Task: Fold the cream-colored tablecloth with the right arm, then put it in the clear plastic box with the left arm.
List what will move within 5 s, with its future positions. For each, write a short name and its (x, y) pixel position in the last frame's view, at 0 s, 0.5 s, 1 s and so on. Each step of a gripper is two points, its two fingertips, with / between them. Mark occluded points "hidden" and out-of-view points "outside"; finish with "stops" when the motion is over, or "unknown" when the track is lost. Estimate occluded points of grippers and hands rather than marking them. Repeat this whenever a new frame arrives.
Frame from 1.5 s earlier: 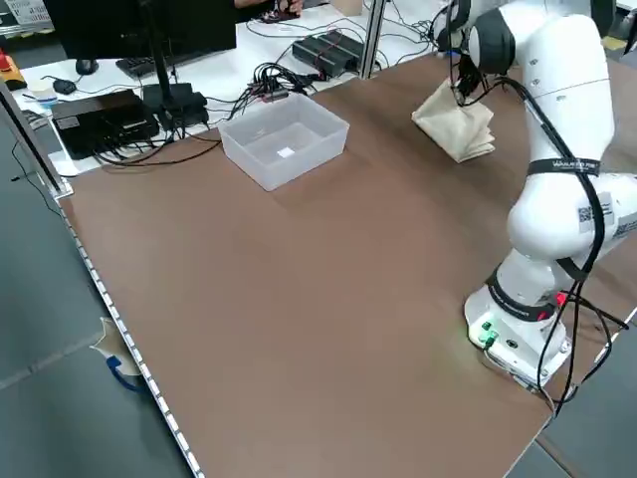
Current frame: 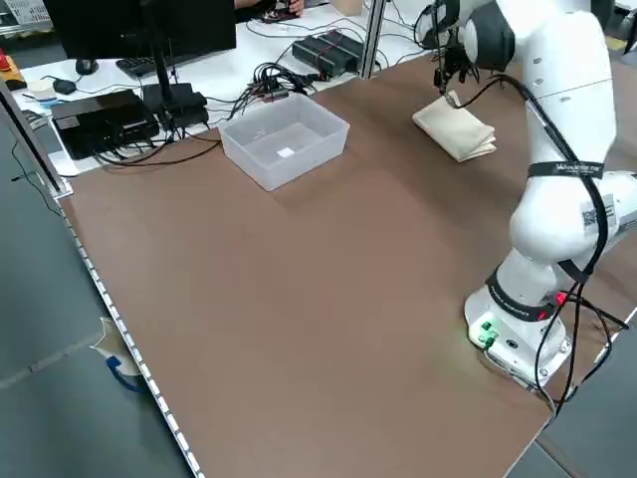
cream-colored tablecloth: (454, 126) (454, 126) (454, 126) (455, 126) (456, 126) (458, 127) (461, 128) (468, 128) (454, 123) (440, 117) (418, 113)
robot's left gripper: (460, 81)/(442, 92) (442, 80)/(422, 97) (435, 120)/(416, 133) (435, 115)/(416, 131) (439, 117)/(423, 132) (442, 121)/(426, 136) (448, 123)/(434, 137) (447, 131)/(444, 134) (442, 122)/(440, 125) (433, 101)/(430, 103) (416, 81)/(413, 84)

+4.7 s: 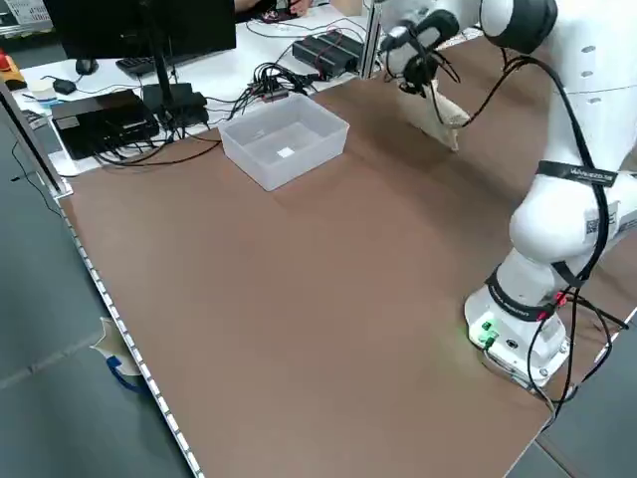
cream-colored tablecloth: (434, 115) (407, 112) (379, 110) (351, 112) (322, 128) (307, 132) (297, 134) (288, 135) (281, 136) stops
robot's left gripper: (426, 92)/(423, 95) (408, 74)/(404, 76) (376, 69)/(371, 71) (340, 79)/(336, 80) (316, 101)/(311, 101) (297, 110)/(293, 109) (285, 105)/(281, 103) (284, 106)/(277, 103) (293, 98)/(265, 84) (304, 68)/(270, 59) (339, 31)/(308, 32)

